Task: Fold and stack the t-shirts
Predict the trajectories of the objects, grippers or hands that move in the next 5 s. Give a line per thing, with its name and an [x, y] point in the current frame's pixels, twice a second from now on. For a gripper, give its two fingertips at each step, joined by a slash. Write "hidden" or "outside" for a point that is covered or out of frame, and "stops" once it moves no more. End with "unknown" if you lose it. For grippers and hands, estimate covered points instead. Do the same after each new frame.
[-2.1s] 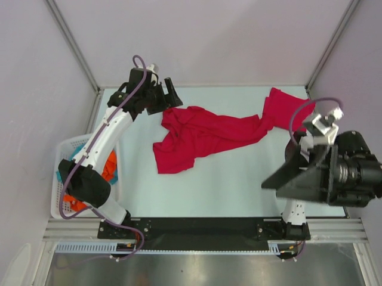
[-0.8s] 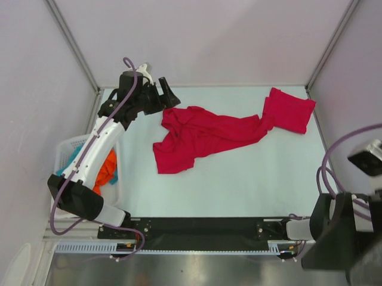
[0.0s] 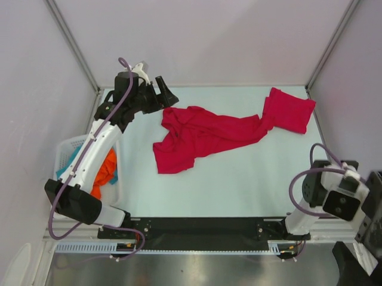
robot's left gripper: [161, 105]/[177, 99] [156, 102]/[173, 97] [154, 102]/[171, 97] [150, 103]/[167, 97] [156, 102]/[174, 97] [162, 100]/[181, 95] [164, 100]/[183, 96] [166, 101]/[184, 97] [164, 101]/[183, 96] [171, 101]/[190, 97] [214, 102]/[232, 99]
robot's right gripper: [365, 250]/outside outside outside outside outside outside [371, 35]/outside [314, 36]/outside [270, 55]/[287, 17] [253, 69]/[259, 34] [253, 71]/[259, 35]

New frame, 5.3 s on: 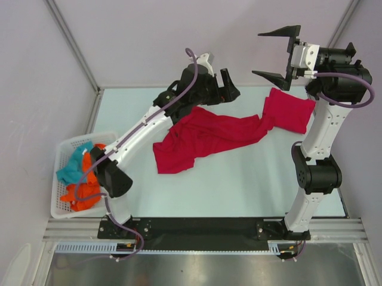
robot's left gripper: [219, 96]/[238, 93] [196, 107]/[216, 103] [202, 99]/[221, 93] [198, 97]/[218, 92] [197, 97]/[217, 92] [197, 97]/[217, 92] [197, 97]/[217, 92] [198, 97]/[218, 92] [201, 97]/[221, 92] [205, 98]/[225, 94] [205, 96]/[226, 92]
robot's right gripper: [253, 71]/[259, 35] [252, 71]/[257, 36] [252, 71]/[258, 36] [254, 71]/[260, 35] [259, 65]/[268, 29] [299, 46]/[315, 26] [303, 55]/[322, 33] [301, 60]/[315, 42] [327, 67]/[341, 54] [339, 68]/[344, 64] [304, 52]/[304, 52]

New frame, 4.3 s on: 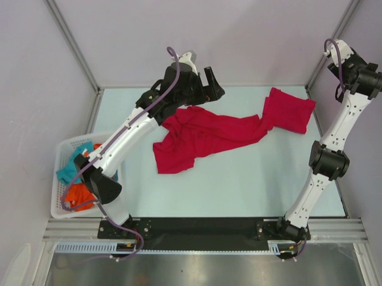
robot's left gripper: [204, 97]/[224, 92] [205, 96]/[226, 91] [203, 96]/[224, 91] [198, 94]/[220, 90] [197, 93]/[219, 89] [200, 93]/[221, 88] [204, 94]/[226, 90] [207, 94]/[228, 90] [209, 92]/[231, 89] [211, 94]/[232, 91] [213, 95]/[235, 93]
robot's right gripper: [343, 71]/[353, 63] [312, 59]/[314, 57] [273, 50]/[276, 42] [246, 64]/[248, 50] [295, 48]/[300, 40] outside outside outside outside outside outside

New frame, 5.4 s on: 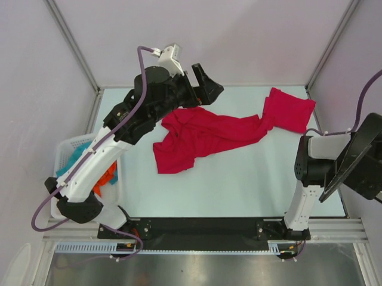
robot's left gripper: [200, 90]/[223, 87] [198, 91]/[221, 88] [197, 91]/[220, 90] [195, 91]/[218, 90] [189, 91]/[213, 90] [185, 91]/[208, 91] [180, 93]/[204, 93] [175, 95]/[199, 95] [172, 94]/[196, 94] [172, 97]/[194, 96] [167, 101]/[188, 97]
robot's right gripper: outside/[326, 210] [307, 210]/[290, 149] [242, 193]/[266, 145] [240, 123]/[278, 99] [242, 95]/[277, 84] [313, 78]/[354, 86] [304, 82]/[343, 89] [291, 91]/[318, 98] [250, 105]/[270, 112] [232, 111]/[254, 112] [242, 113]/[261, 121]

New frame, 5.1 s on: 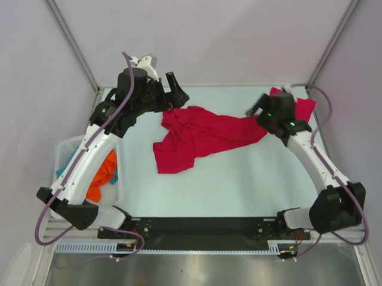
robot's left gripper: [167, 101]/[188, 97] [165, 102]/[185, 97] [165, 102]/[186, 97] [168, 112]/[187, 107] [172, 118]/[190, 112] [175, 137]/[190, 130] [176, 153]/[192, 147] [180, 161]/[195, 157] [182, 163]/[195, 159] [175, 168]/[190, 164] [182, 167]/[182, 167]
robot's right gripper: [247, 114]/[261, 124] [238, 111]/[255, 118] [250, 113]/[265, 117] [249, 121]/[269, 127] [244, 124]/[262, 130] [243, 125]/[260, 131] [238, 123]/[253, 130] [232, 133]/[249, 138] stops

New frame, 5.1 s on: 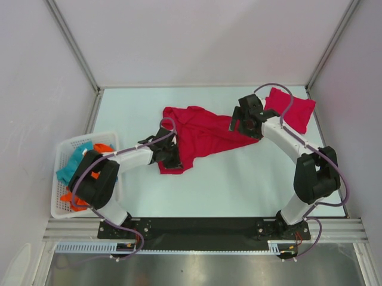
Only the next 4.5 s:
crumpled red t-shirt: [203, 136] [202, 135] [200, 133] [199, 128] [194, 128] [187, 127] [181, 126] [178, 126] [176, 124] [174, 122]
robot's left gripper: [182, 168]/[182, 168] [183, 169]/[183, 169] [186, 145]/[186, 145] [184, 118]/[184, 118] [173, 116]/[173, 116] [160, 106]/[160, 106] [161, 87]/[161, 87] [163, 85]/[163, 85] [162, 82]/[162, 82] [160, 81]/[160, 81]
robot's right gripper: [232, 131]/[250, 136] [232, 129]/[250, 134] [221, 139]/[239, 142] [216, 138]/[234, 142] [215, 135]/[233, 139] [214, 140]/[232, 143] [213, 145]/[231, 147] [197, 148]/[216, 149] [198, 155]/[216, 155] [198, 159]/[216, 159]

